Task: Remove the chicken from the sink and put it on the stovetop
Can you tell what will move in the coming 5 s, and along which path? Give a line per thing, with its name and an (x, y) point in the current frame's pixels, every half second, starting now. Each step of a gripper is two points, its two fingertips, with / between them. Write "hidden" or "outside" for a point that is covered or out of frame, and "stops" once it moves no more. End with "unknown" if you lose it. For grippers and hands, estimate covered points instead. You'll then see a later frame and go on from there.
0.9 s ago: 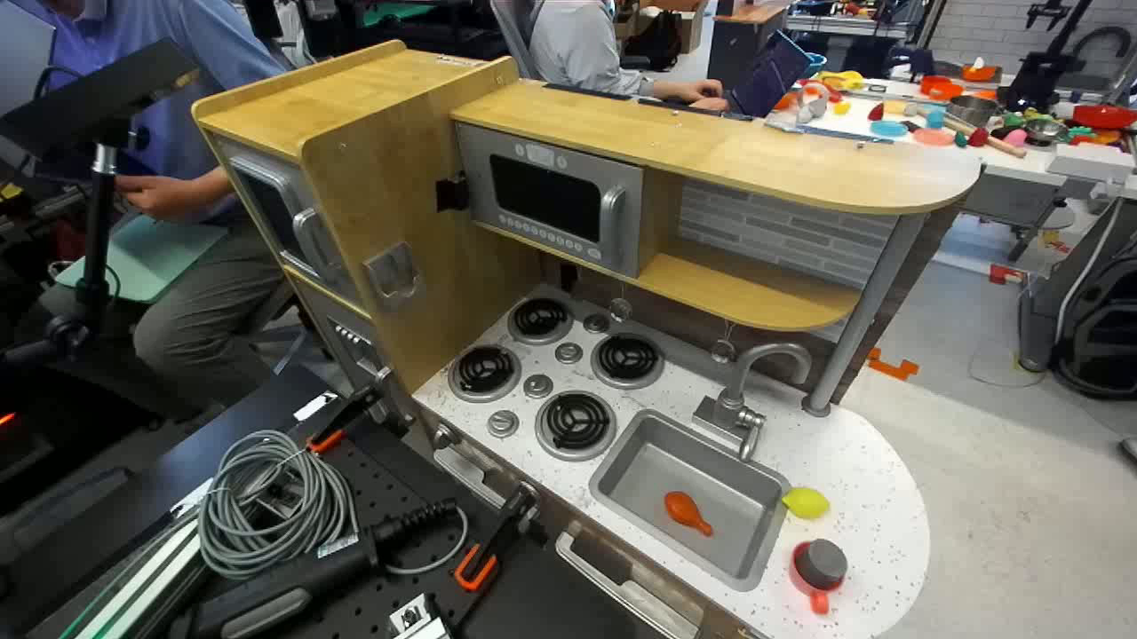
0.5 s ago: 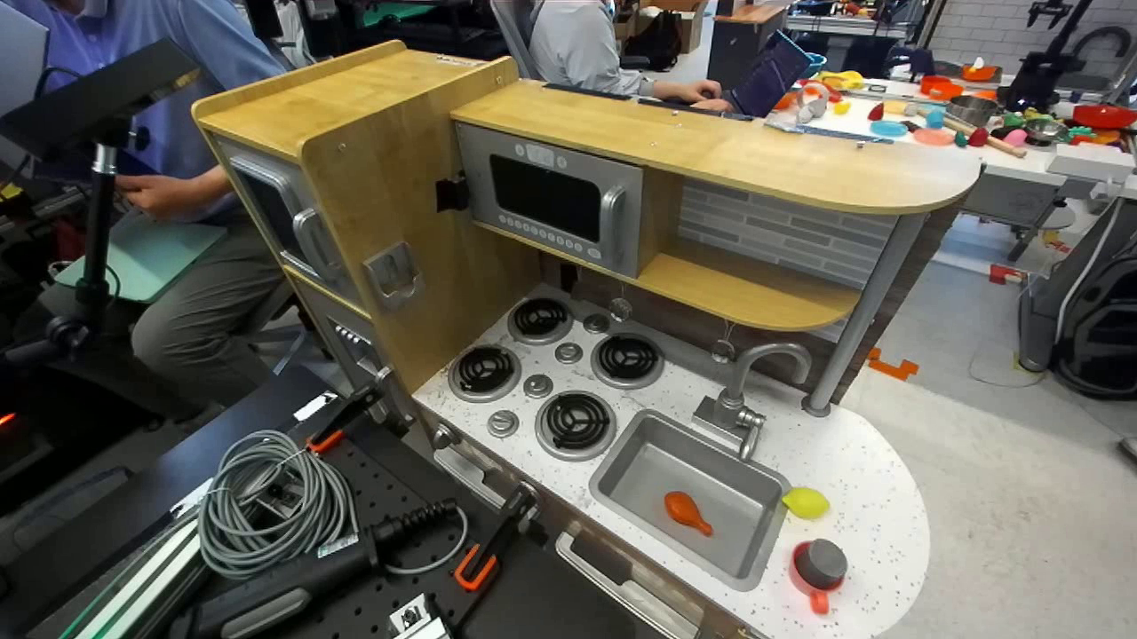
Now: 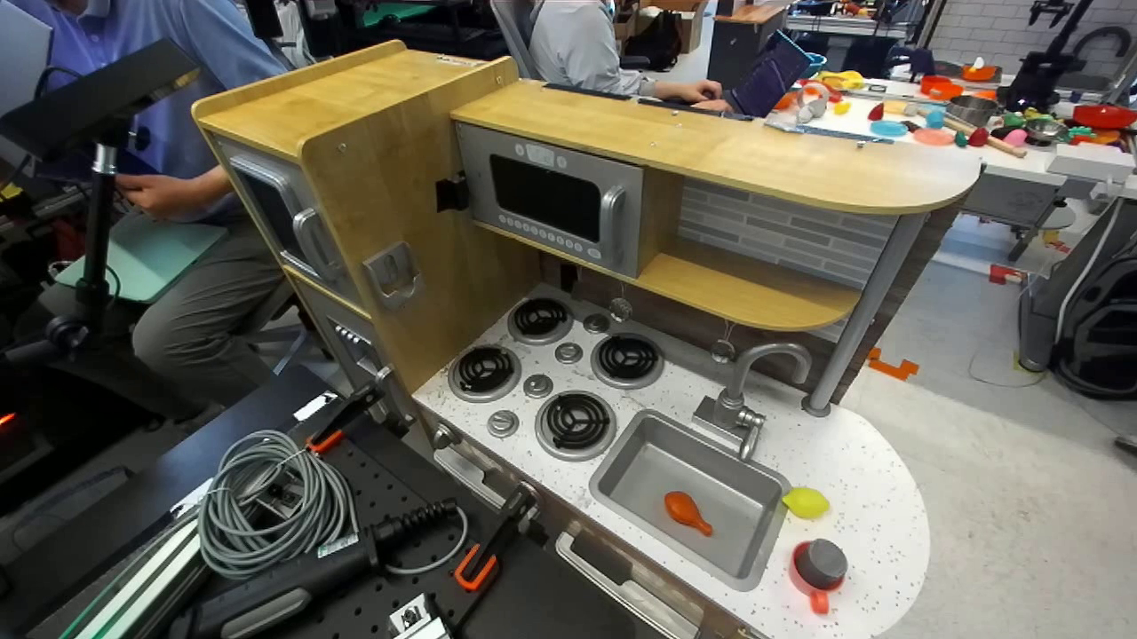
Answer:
gripper: (326, 53)/(273, 38) (326, 53)/(273, 38) (326, 54)/(274, 39) (402, 45)/(343, 36) (615, 123)/(534, 112) (728, 303)/(644, 273) (702, 439)/(635, 403) (697, 515)/(638, 479) (718, 540)/(661, 508) (732, 520)/(676, 495) (715, 516)/(658, 499)

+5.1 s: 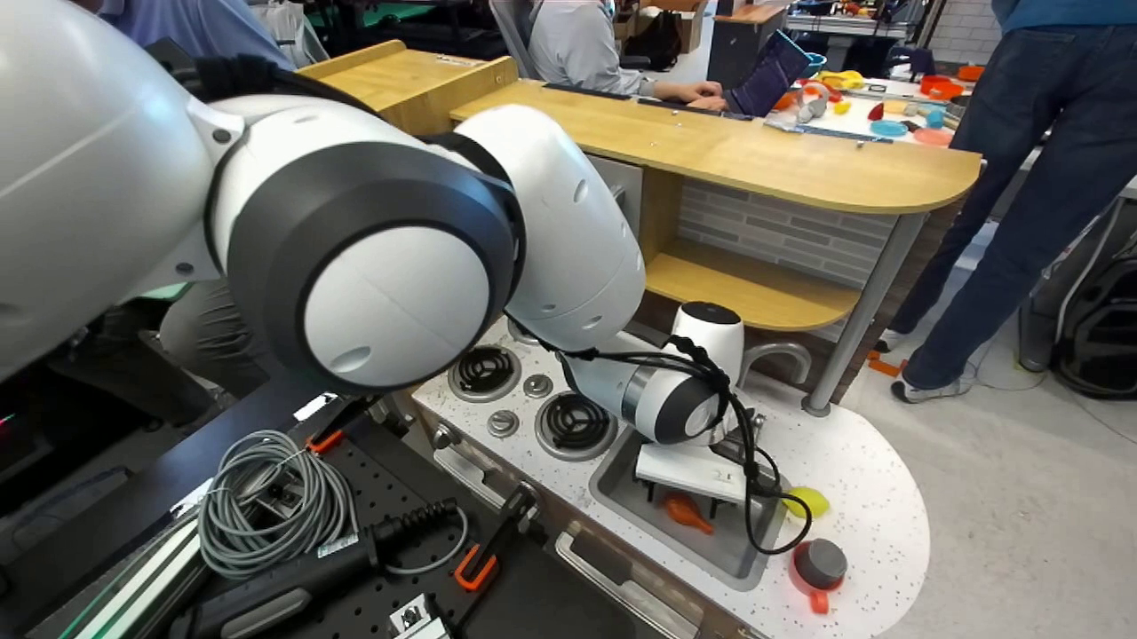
orange toy chicken drumstick: (686, 511) (688, 509) (691, 506) (693, 502) (690, 476) (653, 446) (609, 421) (579, 407) (576, 414) stops
gripper: (711, 514)/(655, 500) (706, 519)/(650, 515) (705, 518)/(669, 518) (709, 506)/(687, 508) (710, 479)/(687, 481) (679, 441)/(655, 443) (624, 424)/(600, 426) (596, 409)/(574, 409) (593, 420)/(572, 420) (591, 426)/(565, 425) (626, 419)/(572, 416)

